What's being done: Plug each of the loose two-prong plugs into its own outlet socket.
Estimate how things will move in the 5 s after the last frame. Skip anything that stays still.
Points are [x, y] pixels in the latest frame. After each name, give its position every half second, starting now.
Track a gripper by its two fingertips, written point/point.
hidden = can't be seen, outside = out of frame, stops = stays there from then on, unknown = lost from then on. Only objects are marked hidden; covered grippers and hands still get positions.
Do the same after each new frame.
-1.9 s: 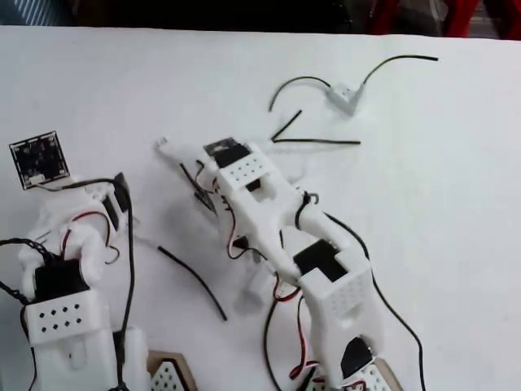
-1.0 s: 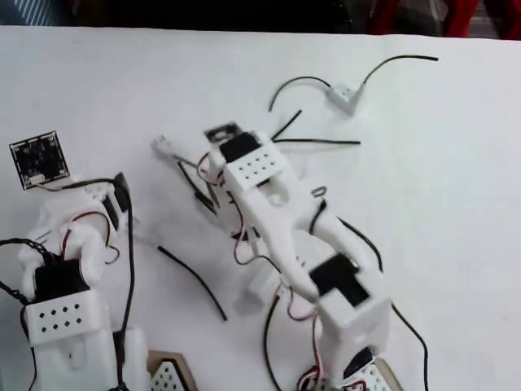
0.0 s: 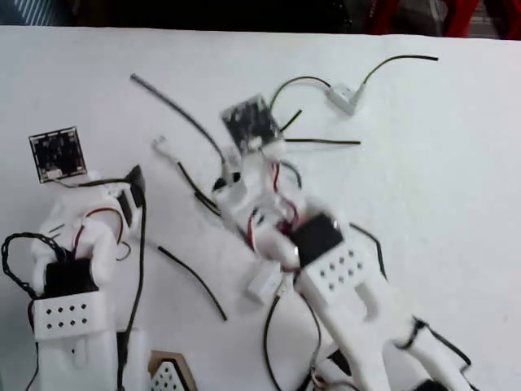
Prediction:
white two-prong plug with black cord: [195, 130] [200, 157] [205, 185] [246, 177] [311, 146] [340, 137] [360, 133] [380, 129] stops
white socket block with black cord: [268, 267] [268, 267] [268, 267] [268, 267] [268, 267] [268, 267] [268, 267] [268, 267] [268, 267] [265, 244] [226, 185]
left gripper: [129, 171]/[138, 166] [159, 181]/[172, 176] [190, 190]/[206, 185] [195, 191]/[215, 193] [183, 185]/[208, 200] [202, 202]/[226, 220] [228, 224]/[251, 244] [255, 246]/[275, 267] [254, 274]/[274, 292] [248, 254]/[266, 270] [208, 204]/[226, 219]
right gripper: [217, 183]/[236, 174] [215, 194]/[233, 184] [213, 206]/[229, 193] [244, 185]/[261, 179] [297, 144]/[317, 149] [323, 132]/[342, 141] [341, 127]/[360, 138] [360, 121]/[378, 134] stops

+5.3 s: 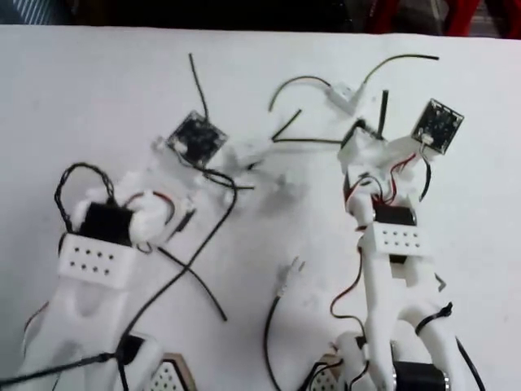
white two-prong plug with black cord: [380, 129] [375, 129] [374, 129] [368, 129] stops
white socket block with black cord: [199, 151] [200, 171] [186, 199] [177, 197] [193, 208] [198, 205] [202, 206] [204, 208] [208, 210] stops
left gripper: [181, 177]/[199, 191] [178, 184]/[195, 200] [164, 209]/[184, 224] [155, 202]/[174, 217] [159, 197]/[180, 216] [187, 211]/[208, 232] [183, 208]/[204, 224] [190, 209]/[210, 226] [210, 207]/[227, 228] [192, 202]/[204, 227] [203, 211]/[206, 240]
right gripper: [360, 121]/[378, 134] [355, 121]/[373, 134] [354, 121]/[372, 134] [347, 123]/[366, 135] stops

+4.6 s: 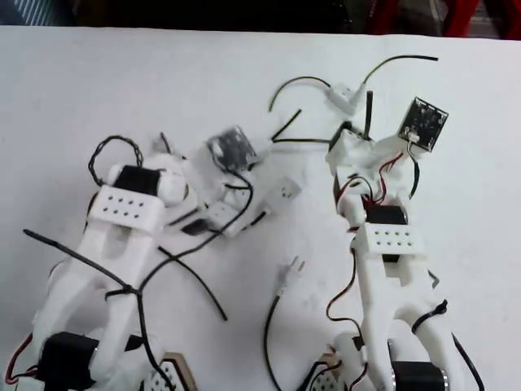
white two-prong plug with black cord: [367, 129] [367, 129] [367, 129] [367, 129] [367, 129] [348, 134] [316, 141] [291, 147] stops
white socket block with black cord: [208, 210] [208, 210] hidden hidden [179, 205] [180, 205] [180, 204] [183, 206] [194, 214] [196, 213] [189, 205]
white socket block with two black wires: [262, 148] [262, 148] [262, 148] [250, 139] [245, 135] stops
left gripper: [189, 200]/[199, 227] [206, 214]/[208, 244] [212, 204]/[216, 233] [217, 200]/[223, 225] [200, 190]/[212, 210] [180, 180]/[196, 198] [167, 174]/[185, 191] [160, 171]/[180, 189] [177, 182]/[198, 206] [181, 187]/[201, 212] [171, 181]/[191, 205]
right gripper: [346, 123]/[365, 135] [346, 123]/[365, 135] [346, 123]/[365, 135] [346, 123]/[365, 135] [346, 123]/[365, 135] [330, 132]/[349, 141] [304, 146]/[322, 151] [282, 158]/[301, 159] stops

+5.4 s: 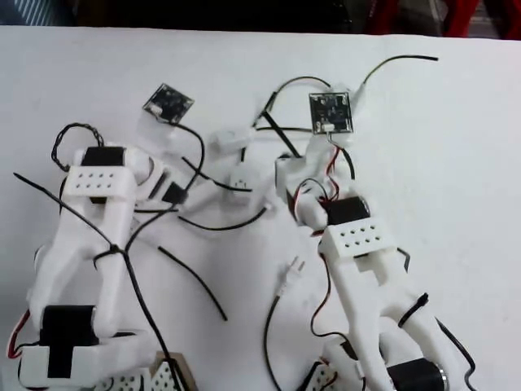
white socket block with black cord: [184, 200] [186, 205] [189, 210] [187, 208] [185, 207] [184, 205] hidden [169, 178] [166, 179] [171, 181] [171, 179]
left gripper: [164, 177]/[183, 200] [170, 175]/[191, 199] [177, 173]/[199, 199] [182, 183]/[204, 209] [188, 192]/[209, 219] [188, 195]/[208, 222] [167, 179]/[183, 197] [160, 168]/[176, 184] [155, 164]/[171, 180] [166, 174]/[183, 192] [162, 169]/[179, 187]

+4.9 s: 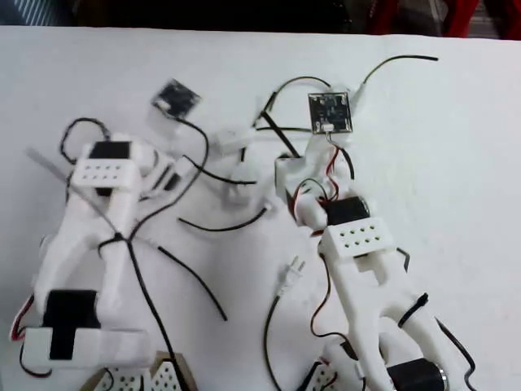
white socket block with black cord: [171, 179] [172, 180] [172, 180] [173, 181] [173, 181] hidden hidden [177, 203] [172, 197] [182, 200] [183, 205]
left gripper: [160, 169]/[177, 187] [167, 171]/[184, 189] [174, 173]/[191, 191] [178, 174]/[196, 193] [175, 172]/[194, 192] [196, 191]/[215, 220] [186, 181]/[206, 208] [170, 168]/[191, 190] [169, 176]/[188, 198] [188, 181]/[210, 208] [170, 161]/[193, 189]

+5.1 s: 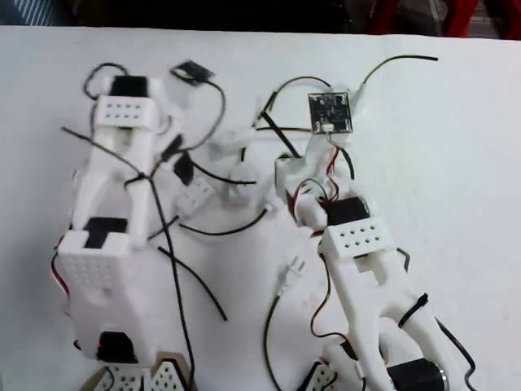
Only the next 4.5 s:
white two-prong plug with black cord: [290, 147] [227, 177] [187, 179] [169, 167] [173, 164] [173, 160] [175, 164] [174, 170] [175, 171] [179, 165]
left gripper: [164, 156]/[188, 184] [107, 151]/[123, 165] [86, 166]/[99, 174] [88, 190]/[100, 195] [88, 189]/[100, 194] [89, 192]/[101, 196] [90, 192]/[102, 197] [90, 195]/[102, 200] [95, 200]/[107, 204] [102, 203]/[114, 208]
right gripper: [281, 158]/[300, 159] [232, 191]/[247, 182] [203, 197]/[216, 185] [191, 188]/[204, 176] [195, 187]/[208, 175] [194, 187]/[207, 174] [196, 189]/[209, 177] [195, 193]/[208, 181] [196, 193]/[209, 180] [201, 187]/[214, 175]

